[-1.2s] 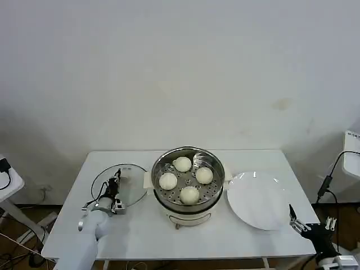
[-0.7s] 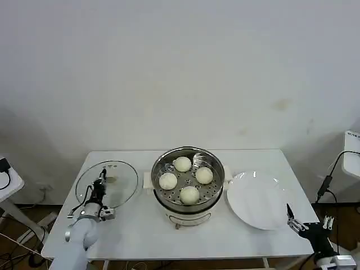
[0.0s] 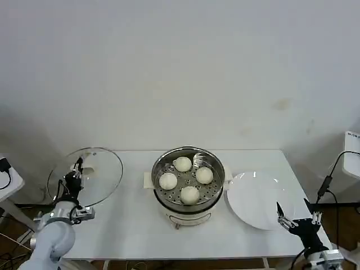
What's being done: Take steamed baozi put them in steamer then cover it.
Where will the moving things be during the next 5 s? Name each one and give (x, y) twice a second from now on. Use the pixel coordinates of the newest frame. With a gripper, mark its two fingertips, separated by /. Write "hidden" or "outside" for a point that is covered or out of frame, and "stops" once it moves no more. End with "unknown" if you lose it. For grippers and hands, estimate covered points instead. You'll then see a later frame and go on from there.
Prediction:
glass lid with white handle: (85, 177) (112, 169) (143, 170) (170, 171) (182, 172) (186, 173) (186, 173) stops
robot's left gripper: (85, 160)/(85, 160) (110, 148)/(110, 148) (142, 151)/(142, 151) (172, 152)/(172, 152) (186, 152)/(186, 152) (188, 154)/(188, 154) (191, 156)/(191, 156) (192, 156)/(192, 156) (192, 156)/(192, 156) (192, 148)/(193, 163) (191, 149)/(192, 164)
robot's right gripper: (279, 198)/(302, 195) (272, 198)/(293, 194) (259, 198)/(280, 193) (255, 199)/(275, 194) (254, 202)/(274, 196) (253, 203)/(273, 197) (253, 204)/(272, 198) (252, 204)/(272, 199) stops

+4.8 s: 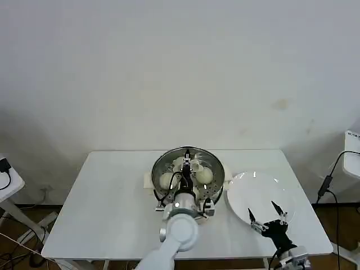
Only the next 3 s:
robot's left gripper: (192, 149)/(193, 163) (190, 151)/(191, 165) (184, 154)/(187, 169) (158, 158)/(170, 174) (97, 180)/(122, 185) (80, 214)/(105, 213) (84, 224)/(108, 222)
robot's right gripper: (250, 205)/(269, 199) (248, 206)/(268, 200) (248, 207)/(268, 201) (247, 207)/(267, 200) (249, 211)/(269, 205) (246, 219)/(265, 212) (243, 222)/(262, 215)

